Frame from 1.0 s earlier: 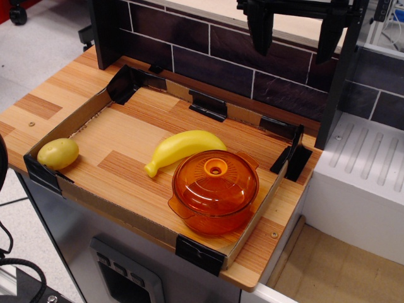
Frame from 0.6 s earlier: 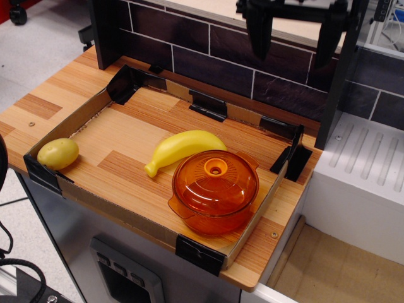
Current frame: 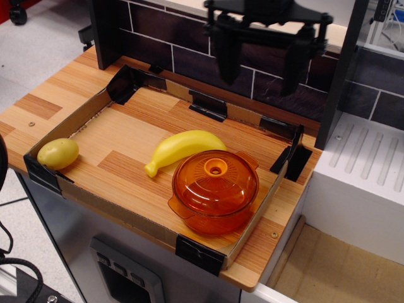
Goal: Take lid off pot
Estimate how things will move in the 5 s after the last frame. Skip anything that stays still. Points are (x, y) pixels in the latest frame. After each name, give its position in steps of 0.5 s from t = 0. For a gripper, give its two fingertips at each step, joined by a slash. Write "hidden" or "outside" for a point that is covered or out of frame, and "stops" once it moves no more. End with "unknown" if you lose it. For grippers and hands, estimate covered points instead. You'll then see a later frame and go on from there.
orange transparent pot lid: (215, 182) (215, 182) (215, 182) (215, 182) (215, 182) (214, 179) (209, 165) (204, 150) (194, 108) (168, 101) (145, 100)
black robot gripper: (229, 84)/(287, 95) (198, 122)/(252, 138) (185, 144)/(236, 163) (187, 153)/(237, 173) (189, 165)/(237, 185) (190, 171)/(236, 190) (186, 157)/(224, 171) (182, 142)/(213, 152) (171, 102)/(198, 107) (150, 95)/(173, 99) (128, 94)/(149, 97)

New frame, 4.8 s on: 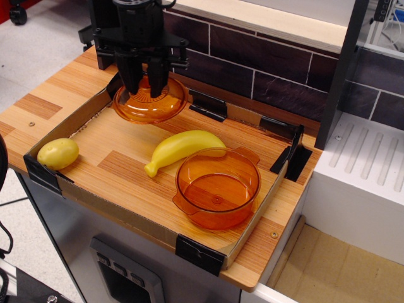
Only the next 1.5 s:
orange transparent pot lid: (150, 99) (138, 101) (129, 116) (129, 128)
black robot gripper: (133, 93)/(155, 97) (120, 95)/(140, 98) (113, 110)/(132, 114) (105, 118)/(136, 128)

